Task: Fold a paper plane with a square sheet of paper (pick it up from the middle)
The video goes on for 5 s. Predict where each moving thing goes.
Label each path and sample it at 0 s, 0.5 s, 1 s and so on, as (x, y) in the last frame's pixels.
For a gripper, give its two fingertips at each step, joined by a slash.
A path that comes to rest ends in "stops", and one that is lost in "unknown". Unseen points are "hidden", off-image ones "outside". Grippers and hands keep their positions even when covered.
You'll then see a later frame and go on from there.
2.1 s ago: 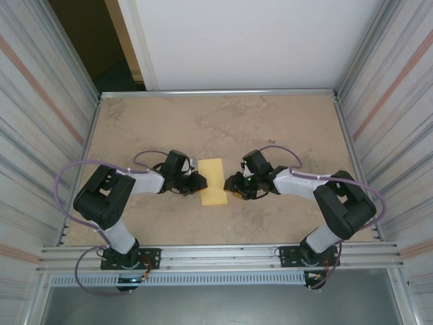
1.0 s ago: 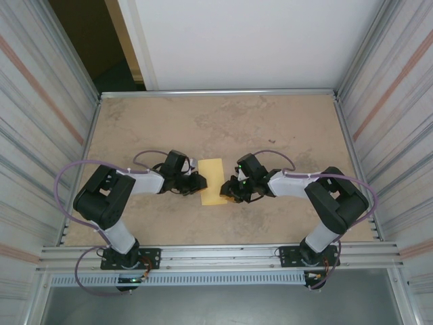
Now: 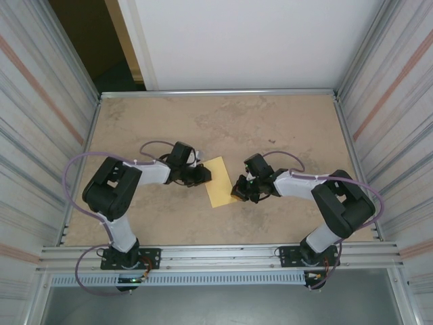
robot's right gripper: (232, 195)/(232, 195) (232, 195)/(233, 195) (234, 198)/(234, 198) (224, 189)/(224, 189) (217, 184)/(217, 184) (217, 185)/(217, 185) (214, 184)/(214, 184) stops

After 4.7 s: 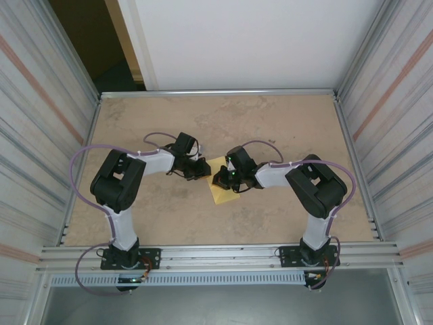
robot's left gripper: (209, 176)/(211, 175) (209, 176)/(211, 175) (209, 176)/(211, 175) (201, 163)/(203, 162) (199, 172)/(201, 171) (209, 178)/(210, 178) (212, 182)/(212, 182) stops
robot's right gripper: (213, 183)/(213, 183) (213, 183)/(213, 183) (214, 184)/(214, 184) (212, 183)/(215, 184) (211, 182)/(215, 184) (213, 184)/(214, 184) (214, 184)/(214, 184) (214, 184)/(214, 184) (215, 176)/(216, 177) (223, 180)/(230, 182) (218, 185)/(226, 187)

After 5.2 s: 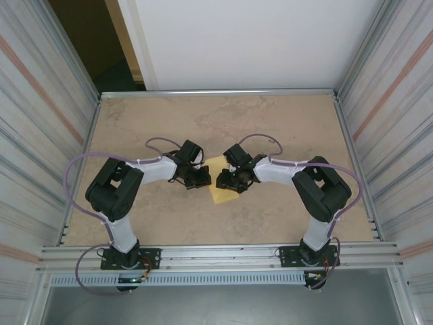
robot's left gripper: (210, 184)/(210, 184) (210, 183)/(210, 183) (208, 177)/(211, 177) (205, 181)/(209, 180) (202, 177)/(208, 174) (202, 171)/(208, 168) (205, 171)/(211, 167) (206, 170)/(211, 167) (206, 170)/(212, 167) (208, 170)/(213, 167) (210, 169)/(214, 167)
robot's right gripper: (219, 186)/(227, 187) (215, 186)/(222, 187) (215, 185)/(222, 186) (216, 185)/(223, 186) (219, 185)/(228, 188) (218, 185)/(228, 190) (226, 186)/(236, 192) (225, 184)/(234, 190) (225, 183)/(234, 189) (230, 189)/(233, 191) (231, 189)/(231, 189)

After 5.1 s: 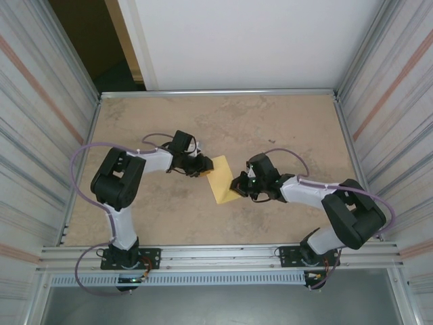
robot's left gripper: (210, 172)/(214, 169) (210, 174)/(213, 172) (210, 174)/(213, 172) (210, 174)/(213, 172) (210, 174)/(213, 172) (210, 174)/(213, 172) (210, 174)/(213, 172) (196, 159)/(199, 157) (203, 169)/(206, 167) (213, 176)/(213, 176) (213, 183)/(213, 183)
robot's right gripper: (230, 187)/(230, 187) (220, 184)/(220, 184) (215, 184)/(215, 184) (215, 184)/(215, 184) (215, 185)/(215, 185) (215, 186)/(215, 186) (215, 186)/(216, 186) (211, 182)/(215, 185) (214, 185)/(215, 186) stops

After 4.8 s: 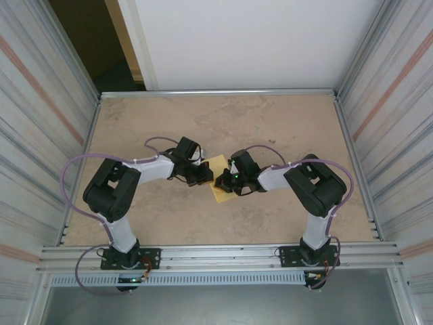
robot's left gripper: (213, 181)/(214, 181) (211, 183)/(212, 183) (211, 183)/(211, 183) (211, 183)/(211, 183) (213, 174)/(213, 174) (217, 189)/(218, 189) (220, 193)/(220, 192) (221, 192)/(221, 192) (218, 195)/(218, 194) (217, 195)/(217, 195) (209, 199)/(209, 198)

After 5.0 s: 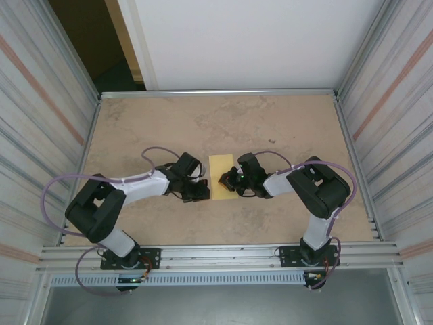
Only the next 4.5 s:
robot's left gripper: (209, 198)/(209, 198) (218, 190)/(218, 190) (216, 193)/(216, 193) (216, 193)/(216, 193) (215, 193)/(216, 192) (217, 194)/(218, 194) (216, 195)/(216, 195) (216, 195)/(216, 195) (219, 180)/(220, 179) (217, 180)/(219, 179)
robot's right gripper: (220, 181)/(220, 181) (220, 181)/(220, 181) (221, 181)/(221, 181) (223, 183)/(223, 183) (220, 186)/(220, 186) (219, 185)/(219, 185) (221, 185)/(221, 185) (236, 170)/(236, 170) (236, 169)/(242, 172) (225, 178)/(232, 182)

